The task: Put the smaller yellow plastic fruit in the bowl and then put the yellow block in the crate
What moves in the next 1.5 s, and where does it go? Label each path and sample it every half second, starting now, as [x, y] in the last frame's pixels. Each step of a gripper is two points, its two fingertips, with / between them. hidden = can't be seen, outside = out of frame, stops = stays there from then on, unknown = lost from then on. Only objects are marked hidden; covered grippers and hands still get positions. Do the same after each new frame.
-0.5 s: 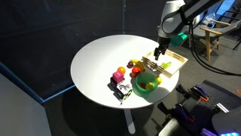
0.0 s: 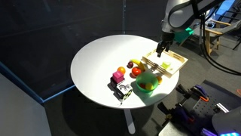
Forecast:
gripper: [167, 52]/[159, 57] [169, 50]/[162, 55] [174, 46]/[166, 51] [176, 44]/[167, 50]

